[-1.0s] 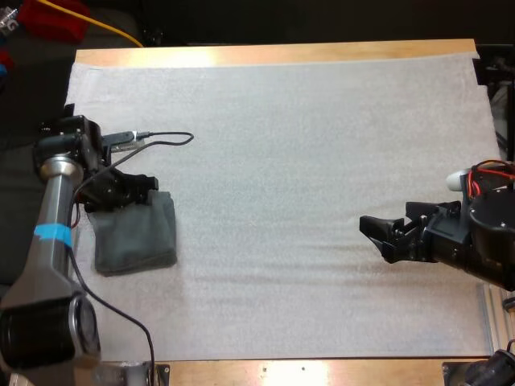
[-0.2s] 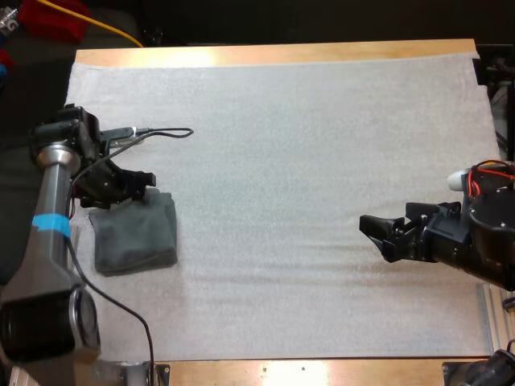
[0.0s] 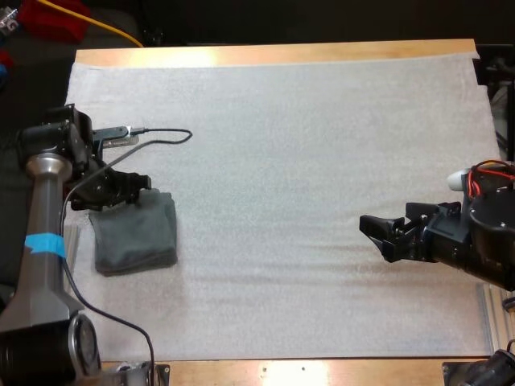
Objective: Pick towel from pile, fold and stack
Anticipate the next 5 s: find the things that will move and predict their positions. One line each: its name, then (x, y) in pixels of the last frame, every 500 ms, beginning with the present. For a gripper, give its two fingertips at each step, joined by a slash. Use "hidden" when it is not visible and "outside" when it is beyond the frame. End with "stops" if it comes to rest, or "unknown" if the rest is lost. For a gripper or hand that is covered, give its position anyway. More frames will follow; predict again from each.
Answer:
robot's left gripper: (108, 191)/(144, 180) (109, 237)/(146, 226) (130, 250)/(164, 238) (123, 208)/(157, 196) (116, 191)/(152, 180) (132, 192)/(171, 190) (99, 193)/(146, 194) (68, 237)/(122, 243) (60, 312)/(115, 320) (86, 343)/(135, 351) (98, 315)/(146, 325)
robot's right gripper: (362, 223)/(406, 196) (362, 223)/(406, 196) (362, 223)/(406, 196) (362, 223)/(406, 196) (369, 204)/(416, 181) (451, 174)/(509, 165) (471, 190)/outside (501, 229)/outside outside outside (502, 292)/outside

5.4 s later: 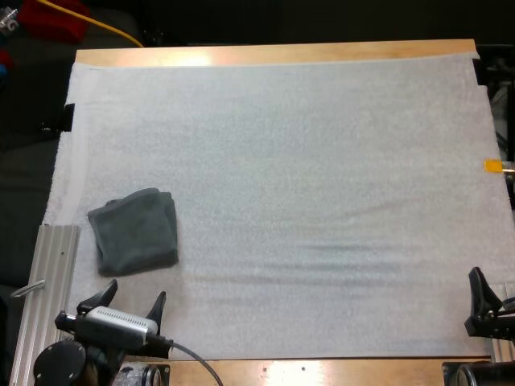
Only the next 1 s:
robot's right gripper: (476, 273)/outside (462, 274)/outside (462, 274)/outside

